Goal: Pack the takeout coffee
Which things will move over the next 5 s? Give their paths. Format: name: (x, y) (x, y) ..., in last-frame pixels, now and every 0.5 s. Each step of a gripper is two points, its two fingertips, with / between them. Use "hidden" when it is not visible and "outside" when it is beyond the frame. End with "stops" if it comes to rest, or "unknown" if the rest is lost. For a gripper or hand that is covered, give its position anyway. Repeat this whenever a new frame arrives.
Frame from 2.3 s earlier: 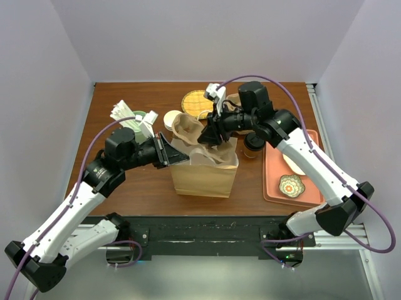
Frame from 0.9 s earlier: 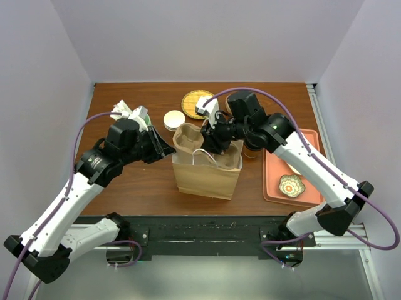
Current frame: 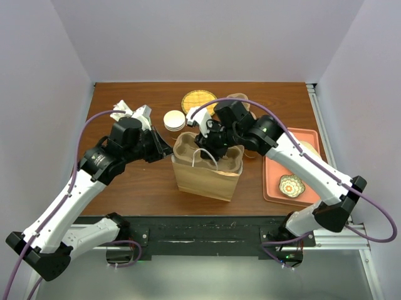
brown paper bag: (207, 171) (206, 171) (206, 170) (206, 168) (208, 168) (209, 168) (209, 169) (207, 170) (202, 169) (199, 168) (194, 163)
cardboard cup carrier: (207, 153) (207, 152) (207, 150) (206, 149) (208, 155) (210, 159) (211, 162) (209, 165) hidden hidden hidden
robot's left gripper: (174, 150)/(174, 150) (173, 151)/(173, 151) (173, 151)/(173, 151) (174, 152)/(174, 152) (174, 152)/(174, 152) (175, 152)/(175, 152) (175, 152)/(175, 152) (173, 154)/(173, 154) (167, 155)/(167, 155) (162, 148)/(173, 146) (165, 144)/(165, 144)
robot's right gripper: (202, 155)/(205, 148) (203, 153)/(206, 146) (202, 150)/(205, 143) (201, 150)/(204, 143) (204, 157)/(206, 150) (206, 164)/(208, 156) (208, 168)/(210, 160) (204, 171)/(206, 164) (193, 162)/(204, 141) (196, 136)/(217, 124) (221, 145)/(241, 142)

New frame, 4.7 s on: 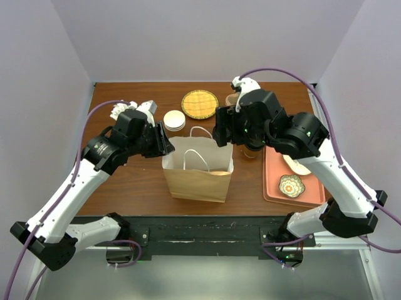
brown paper bag: (198, 168) (192, 161) (189, 164) (191, 162) (193, 156) (195, 161) (195, 161) (196, 159) (197, 153) (196, 160) (195, 177)
cardboard cup carrier: hidden hidden hidden hidden hidden hidden hidden hidden (195, 162) (195, 165) (195, 172)
robot's left gripper: (166, 149)/(173, 148) (157, 147)/(166, 146) (154, 151)/(162, 150) (159, 153)/(159, 153) (159, 142)/(159, 142) (151, 150)/(165, 146) (156, 158)/(165, 155) (163, 153)/(163, 153) (161, 146)/(161, 146) (164, 161)/(164, 161) (161, 168)/(161, 168)
robot's right gripper: (214, 135)/(236, 129) (221, 144)/(241, 141) (218, 145)/(233, 142) (221, 144)/(221, 144) (224, 132)/(224, 132) (220, 134)/(231, 131) (216, 135)/(241, 127) (222, 128)/(249, 121) (233, 116)/(260, 112) (246, 118)/(269, 118) (246, 140)/(268, 140)

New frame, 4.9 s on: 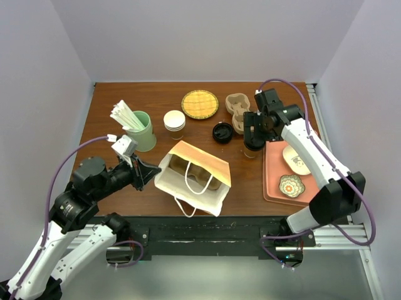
brown paper bag: (194, 178) (196, 169) (195, 172) (192, 171) (192, 170) (191, 169) (187, 171) stops
coffee cup with black lid: (253, 145) (253, 145) (253, 145) (253, 145) (253, 145) (252, 141) (246, 115) (210, 113) (168, 134) (167, 141) (174, 137)
robot's left gripper: (161, 168)/(161, 168) (163, 169)/(163, 169) (161, 170)/(161, 170) (160, 170)/(160, 170) (159, 170)/(159, 170) (157, 168)/(158, 168) (151, 160)/(158, 161) (144, 164)/(152, 163) (150, 162)/(150, 162) (156, 157)/(156, 157) (144, 158)/(152, 159)
robot's right gripper: (247, 141)/(269, 140) (244, 139)/(265, 138) (246, 140)/(266, 138) (246, 141)/(264, 139) (247, 141)/(263, 139) (248, 142)/(264, 140) (247, 116)/(265, 113) (213, 115)/(229, 103) (169, 137)/(179, 116) (174, 152)/(182, 130) (180, 145)/(189, 123)

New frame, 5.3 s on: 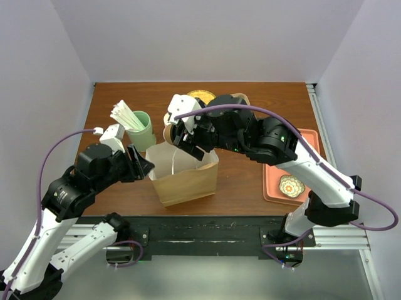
brown paper bag: (184, 172) (185, 170) (187, 169) (189, 168) (187, 168) (186, 166) (187, 165) (190, 166) (195, 166) (195, 160) (197, 158)
coffee cup with black lid: (178, 133) (181, 145) hidden hidden hidden hidden hidden hidden hidden hidden hidden
robot's left gripper: (143, 165)/(153, 164) (150, 164)/(150, 164) (159, 161)/(159, 161) (161, 158)/(161, 158) (158, 155)/(158, 155) (150, 149)/(159, 152) (151, 152)/(157, 153) (165, 152)/(165, 152) (167, 152)/(167, 152) (167, 149)/(167, 149) (168, 155)/(168, 155)
robot's right gripper: (182, 143)/(192, 121) (184, 150)/(193, 128) (192, 161)/(198, 139) (191, 165)/(197, 144) (199, 157)/(206, 136) (202, 152)/(210, 132) (195, 156)/(201, 136) (195, 162)/(199, 141) (208, 169)/(210, 149) (203, 162)/(206, 143) (201, 163)/(204, 144)

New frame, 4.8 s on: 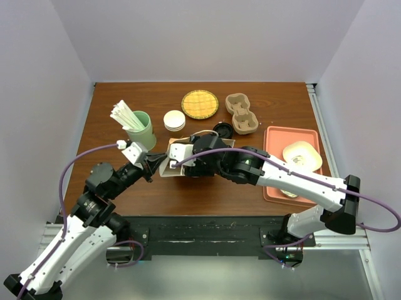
cardboard cup carrier: hidden (197, 157) (197, 155) (198, 155) (200, 156) (202, 156) (201, 156) (201, 156) (202, 156) stops
robot's left gripper: (167, 154)/(167, 154) (168, 157)/(168, 157) (169, 158)/(169, 158) (170, 156)/(170, 156) (171, 159)/(171, 159) (174, 160)/(174, 160) (174, 163)/(174, 163) (173, 159)/(173, 159) (174, 159)/(174, 159) stops
robot's right gripper: (201, 161)/(204, 142) (201, 158)/(204, 139) (208, 157)/(210, 138) (204, 157)/(203, 138) (205, 164)/(202, 146) (206, 164)/(203, 146) (208, 164)/(206, 146) (213, 163)/(212, 145) (216, 163)/(214, 145) (216, 164)/(214, 147) (214, 161)/(212, 144)

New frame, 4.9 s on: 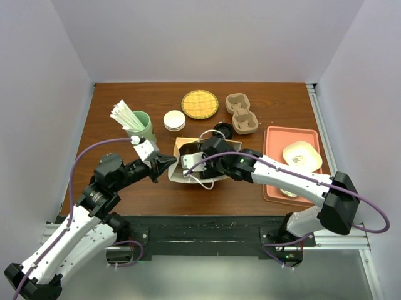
robot's right gripper: (215, 162)/(213, 145) (209, 160)/(208, 142) (206, 168)/(204, 150) (205, 163)/(204, 146) (209, 164)/(208, 147) (214, 171)/(212, 154) (212, 165)/(212, 148) (217, 161)/(218, 145) (219, 168)/(219, 151) stops

